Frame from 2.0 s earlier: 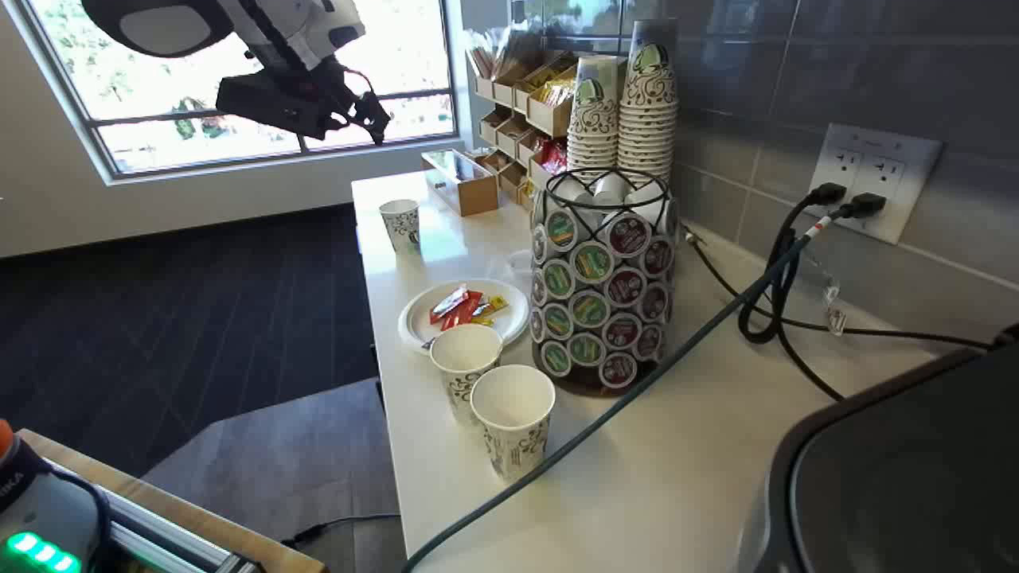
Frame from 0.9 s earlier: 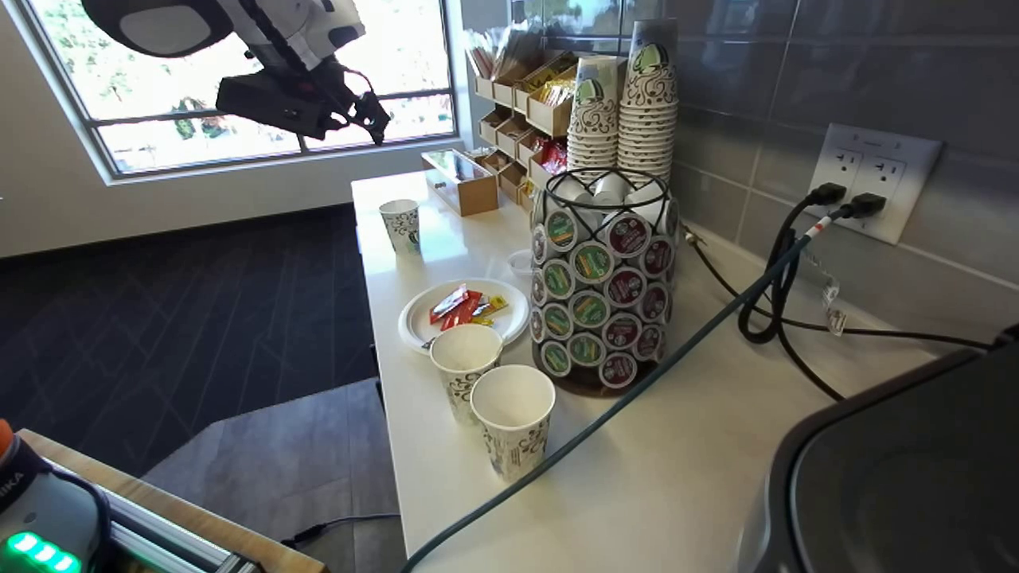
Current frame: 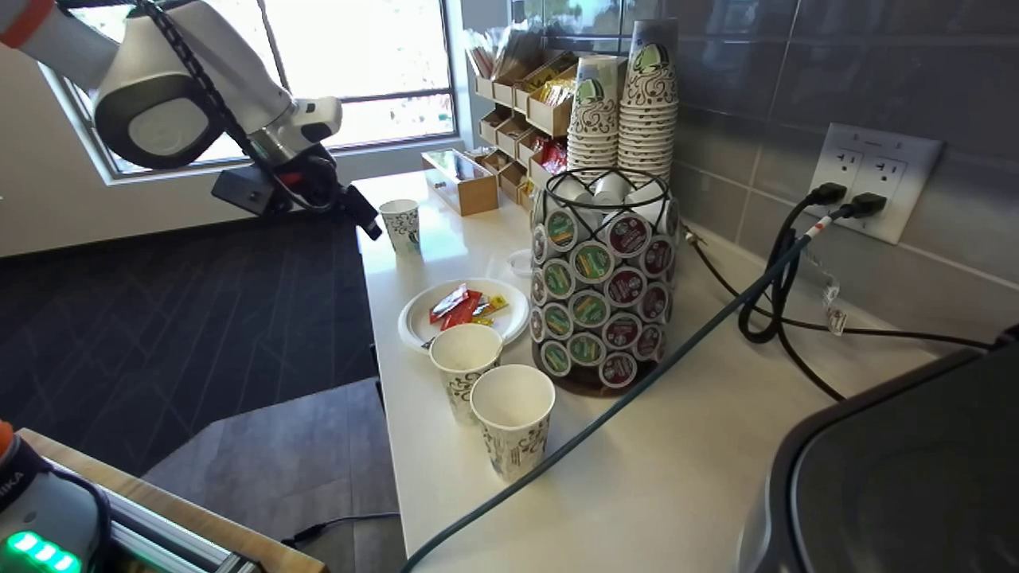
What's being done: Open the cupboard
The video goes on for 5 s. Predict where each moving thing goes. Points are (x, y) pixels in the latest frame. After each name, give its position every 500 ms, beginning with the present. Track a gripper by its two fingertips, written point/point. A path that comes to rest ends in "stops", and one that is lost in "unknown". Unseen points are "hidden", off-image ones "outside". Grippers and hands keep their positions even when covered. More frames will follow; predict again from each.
gripper: (378, 235)/(346, 224) (301, 279)/(281, 263) (296, 282)/(278, 258) (334, 323)/(323, 293) (341, 330)/(331, 301) (357, 338)/(349, 310) (364, 356)/(360, 327) (384, 350)/(380, 328) (387, 355)/(386, 349) (373, 358)/(373, 354) (312, 416)/(314, 412)

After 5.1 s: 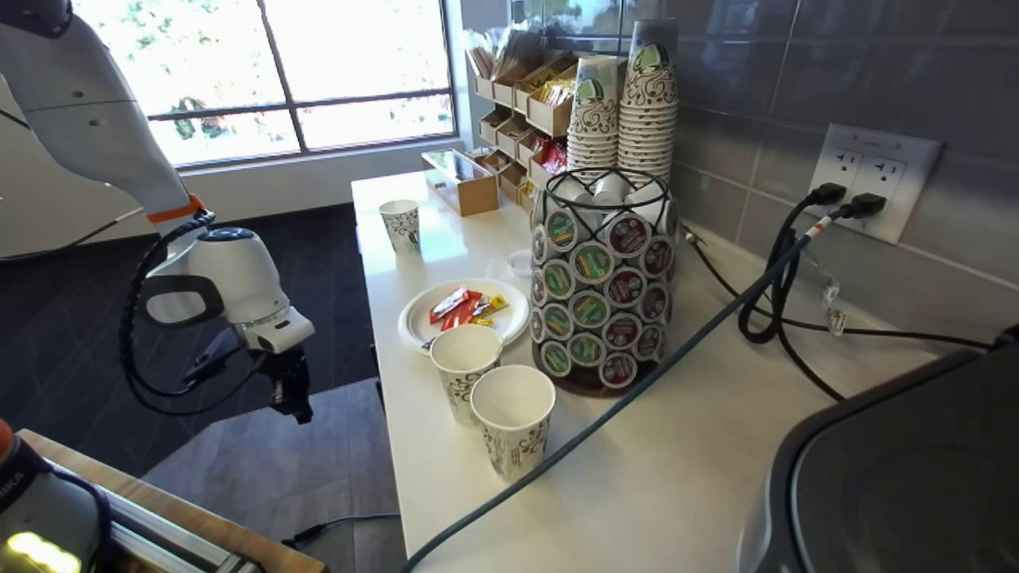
dark gray cupboard door: hidden hidden hidden hidden hidden hidden hidden (390, 401) (382, 401) (370, 401) (361, 401)
gripper: (309, 418)/(310, 414) (304, 386)/(306, 369) (329, 340)/(328, 312) (349, 345)/(349, 317) (371, 352)/(371, 325) (384, 353)/(384, 334) (387, 357)/(387, 352) (382, 358)/(382, 354) (358, 362)/(359, 358) (334, 366)/(335, 362) (310, 367)/(312, 363)

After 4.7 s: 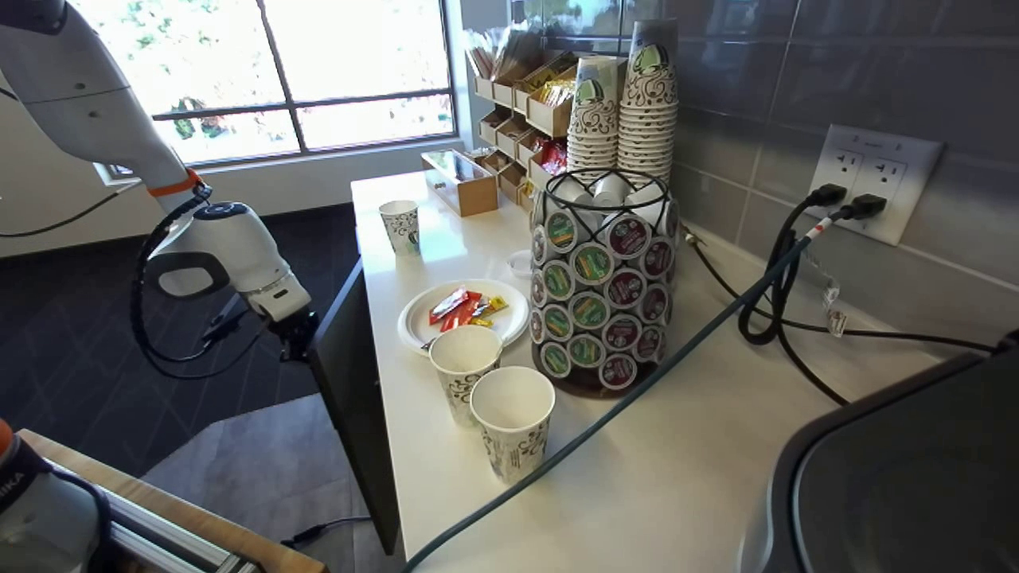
gripper: (321, 367)/(323, 363) (303, 367)/(306, 363) (279, 367)/(288, 351) (233, 409)/(257, 372) (240, 395)/(259, 358) (243, 393)/(257, 355) (265, 377)/(263, 341) (289, 343)/(285, 306) (322, 307)/(322, 284) (322, 306)/(322, 306) (300, 319)/(300, 319)

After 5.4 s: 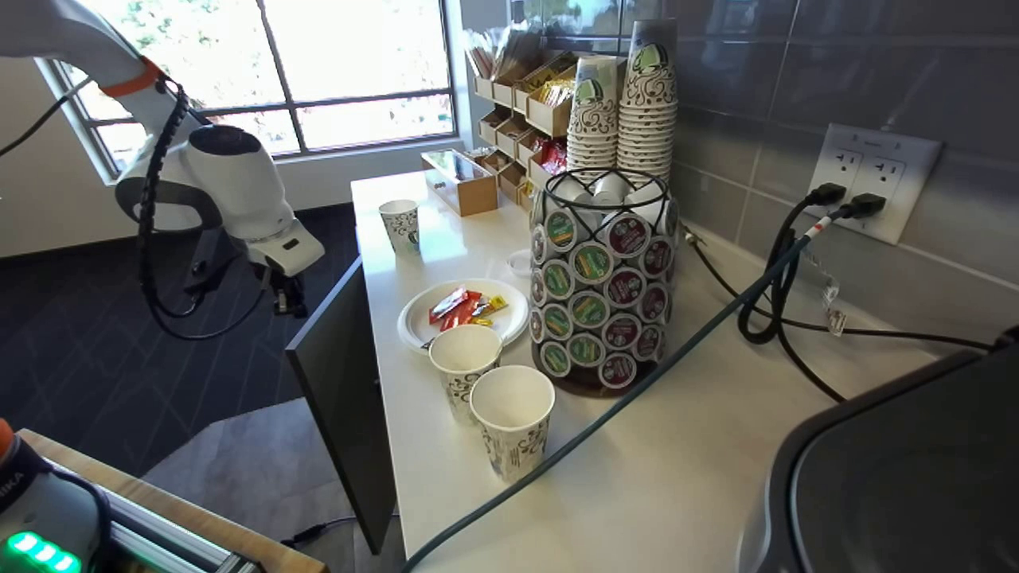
dark gray cupboard door: (355, 401) (355, 401) (355, 401) (342, 398) (331, 395) (323, 390) (316, 385) (312, 378) stops
gripper: (303, 315)/(303, 315) (308, 315)/(308, 315) (325, 335)/(325, 335) (297, 360)/(297, 359) (253, 344)/(253, 344) (235, 348)/(235, 348) (207, 348)/(207, 348) (191, 326)/(190, 326) (212, 328)/(211, 327) (275, 323)/(275, 323) (292, 344)/(286, 332)

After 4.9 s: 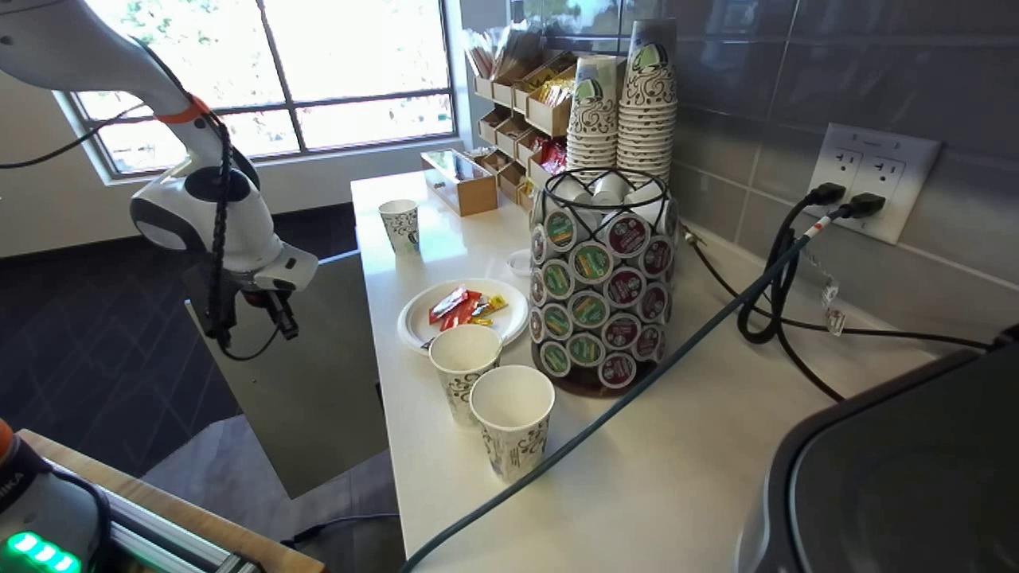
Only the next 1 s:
gripper: (294, 335)/(289, 328) (299, 333)/(291, 304) (309, 300)/(296, 268)

